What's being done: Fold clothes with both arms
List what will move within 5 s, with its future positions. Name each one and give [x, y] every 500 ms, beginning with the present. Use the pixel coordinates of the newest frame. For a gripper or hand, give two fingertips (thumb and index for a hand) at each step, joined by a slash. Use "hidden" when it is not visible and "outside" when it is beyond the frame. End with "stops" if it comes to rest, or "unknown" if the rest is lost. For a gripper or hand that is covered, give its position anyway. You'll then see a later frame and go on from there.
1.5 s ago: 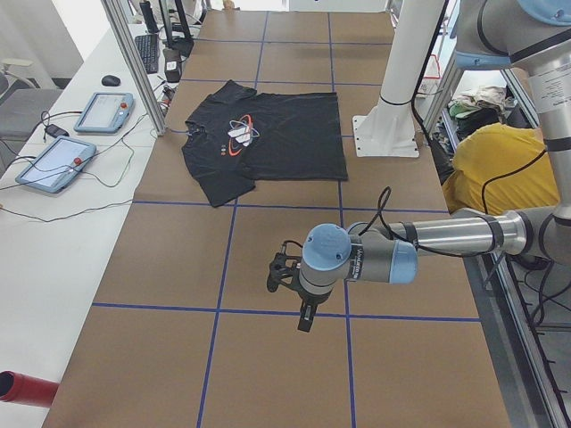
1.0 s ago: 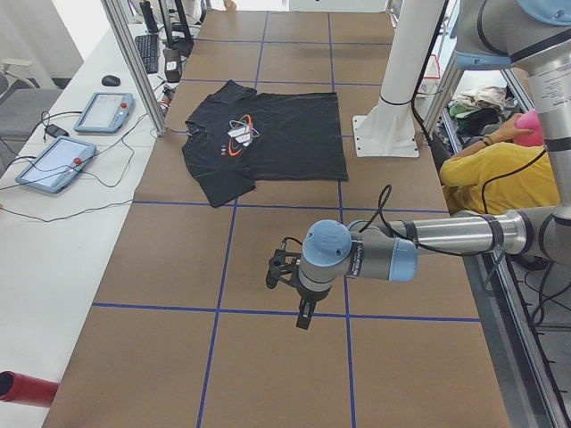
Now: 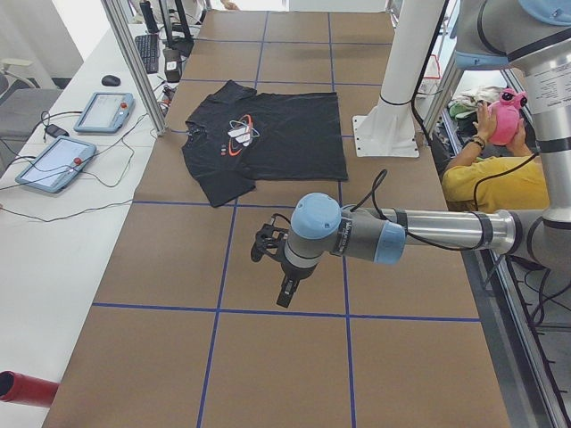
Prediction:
pink plush toy: [506, 117] hidden hidden hidden hidden hidden [517, 119] hidden hidden hidden hidden
robot's left gripper: [279, 297]/[292, 267] [226, 247]/[249, 225] [203, 209]/[226, 189] [213, 193]/[234, 174] [218, 191]/[238, 172] [218, 194]/[236, 173] [208, 205]/[225, 184] stops
robot's right gripper: outside outside outside [279, 3]/outside [258, 27]/[257, 21] [244, 60]/[246, 54] [236, 77]/[238, 72] [230, 84]/[232, 79] [230, 85]/[232, 80] [230, 83]/[230, 83] [227, 80]/[227, 80]

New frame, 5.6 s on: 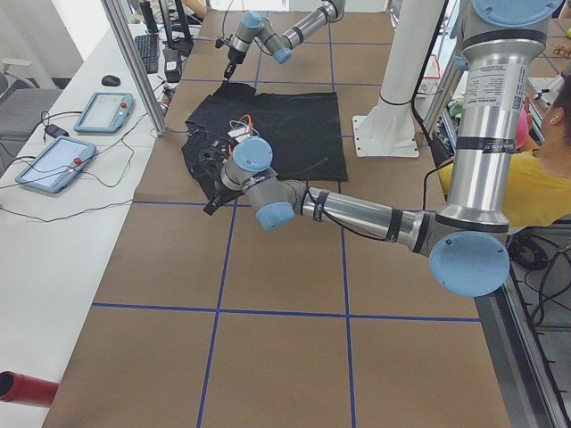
pink plush toy: [517, 125] [513, 129] [509, 134] hidden hidden hidden [466, 119] hidden hidden hidden hidden
robot's left gripper: [209, 208]/[225, 187] [209, 208]/[225, 186] [209, 208]/[225, 186] [209, 208]/[226, 187] [206, 207]/[221, 185] [198, 198]/[206, 175] [203, 203]/[207, 181] [208, 210]/[211, 190] [214, 206]/[216, 194] [213, 206]/[217, 195] [209, 205]/[212, 195]
robot's right gripper: [223, 91]/[223, 91] [221, 105]/[222, 105] [221, 110]/[221, 110] [220, 113]/[220, 113] [215, 110]/[221, 102] [232, 83]/[236, 74] [258, 51]/[258, 42] [266, 39]/[265, 30] stops

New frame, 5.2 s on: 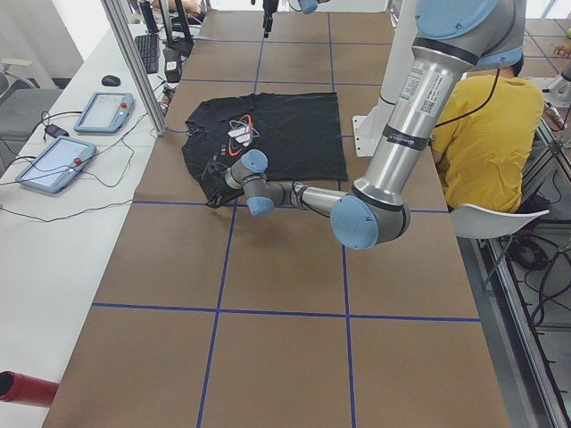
pink plush toy: hidden hidden [466, 125] [472, 129] [483, 136] [485, 136] [488, 130] [498, 124] [502, 118] stops
hand on the left: outside outside outside outside [474, 137]/[461, 130] [477, 136]/[463, 126] [485, 134]/[471, 119] [495, 131]/[483, 112] [501, 126]/[490, 107] stops
hand on the right: outside outside [466, 102]/[460, 92] [474, 106]/[471, 97] [491, 115]/[492, 105] [497, 127]/[497, 115] outside outside outside outside [518, 128]/[521, 116]
robot's left gripper: [208, 205]/[212, 195] [210, 208]/[214, 199] [210, 208]/[214, 200] [211, 207]/[213, 202] [211, 207]/[213, 202] [211, 207]/[214, 202] [213, 205]/[213, 204] [213, 194]/[214, 194] [211, 170]/[212, 170] [218, 142]/[218, 142] [225, 138]/[225, 137]

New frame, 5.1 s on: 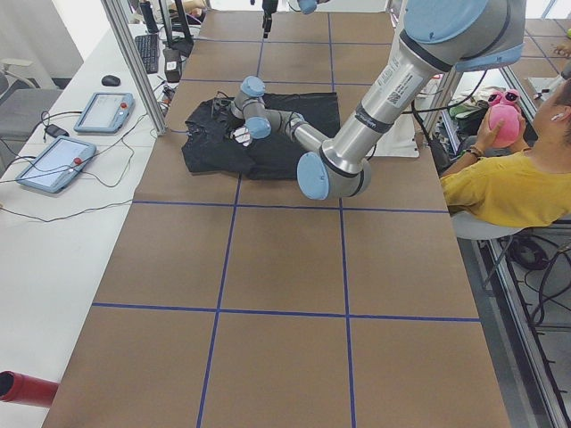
pink plush toy: [504, 119] [499, 126] [494, 132] [489, 138] [477, 138] [465, 139] [453, 139] stops
hand on the left: [502, 122]/[490, 110] outside outside outside outside outside outside outside [449, 144]/[441, 140] stops
hand on the right: [518, 128]/[521, 116] outside outside outside outside outside [467, 135]/[461, 125] [455, 129]/[450, 121] [443, 123]/[439, 117] stops
robot's left gripper: [225, 138]/[225, 137] [223, 135]/[227, 122] [244, 135]/[250, 116] [275, 145]/[278, 125] [308, 161]/[308, 142] [328, 172]/[328, 153] [343, 180]/[342, 161] [347, 182]/[347, 165] [347, 180]/[347, 167] stops
robot's right gripper: [265, 39]/[264, 29] [264, 37]/[264, 29] [273, 37]/[275, 31] [294, 53]/[296, 46] [310, 67]/[312, 59] stops

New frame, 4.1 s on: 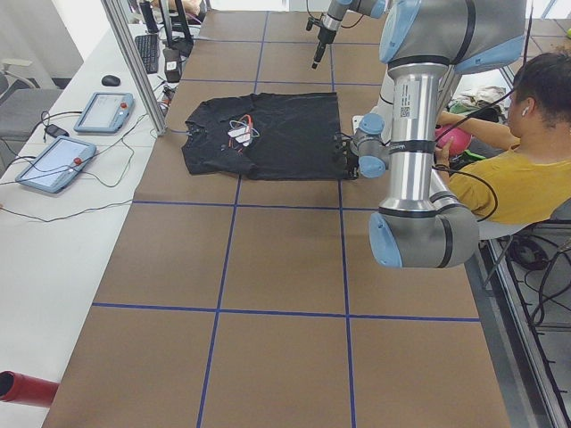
pink plush toy: [452, 139] [452, 139] [451, 139] [451, 139] [451, 139] [452, 139] [456, 140] [464, 138] [478, 131] [493, 123] [495, 121]
hand on the left: [449, 144]/[441, 140] [448, 145]/[440, 141] [447, 146]/[440, 141] [447, 146]/[440, 142] [447, 147]/[440, 142] [449, 147]/[440, 143] [453, 147]/[442, 143] [462, 143]/[450, 137] [477, 136]/[467, 126] [492, 130]/[485, 114] [492, 127]/[486, 111]
robot's right gripper: [313, 69]/[315, 61] [313, 68]/[315, 61] [313, 68]/[315, 61] [313, 68]/[315, 61] [313, 68]/[315, 61] [313, 68]/[315, 61] [313, 68]/[315, 61] [316, 73]/[317, 65] [323, 82]/[324, 73] [329, 92]/[331, 84] [331, 95]/[332, 88]

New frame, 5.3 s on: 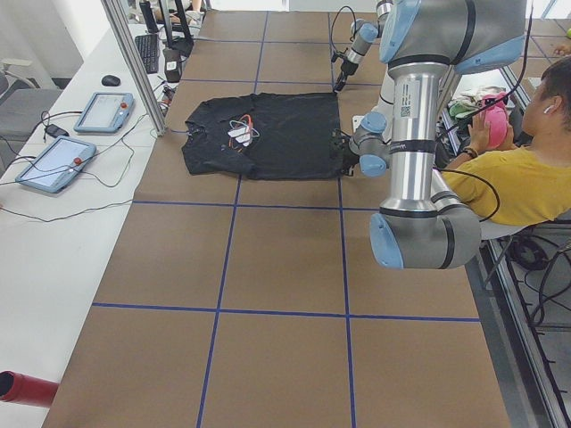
black printed T-shirt: [265, 136] [265, 136] [265, 136] [265, 132] [268, 126] [286, 120] [286, 121] [282, 123] [277, 126] [274, 127] [271, 127]
pink plush toy: [492, 121] [492, 125] [489, 128] [486, 126] [483, 123] hidden hidden hidden [477, 109] [480, 109] [482, 109]
robot's left gripper: [341, 172]/[341, 172] [341, 172]/[341, 172] [341, 172]/[341, 172] [341, 157]/[341, 157] [337, 138]/[337, 138] [354, 121]/[354, 120] [369, 118]/[369, 117] [334, 122]/[334, 122] [292, 116]/[292, 116] [269, 112]/[269, 112] [252, 121]/[252, 121]
robot's right gripper: [333, 96]/[334, 92] [335, 96]/[335, 95] [336, 94]/[336, 93] [337, 80]/[337, 80] [334, 59]/[334, 59] [356, 47]/[356, 47] [363, 50]/[363, 49] [341, 44]/[342, 44] [325, 46]/[325, 46] [309, 51]/[310, 50] [295, 51]/[295, 51]

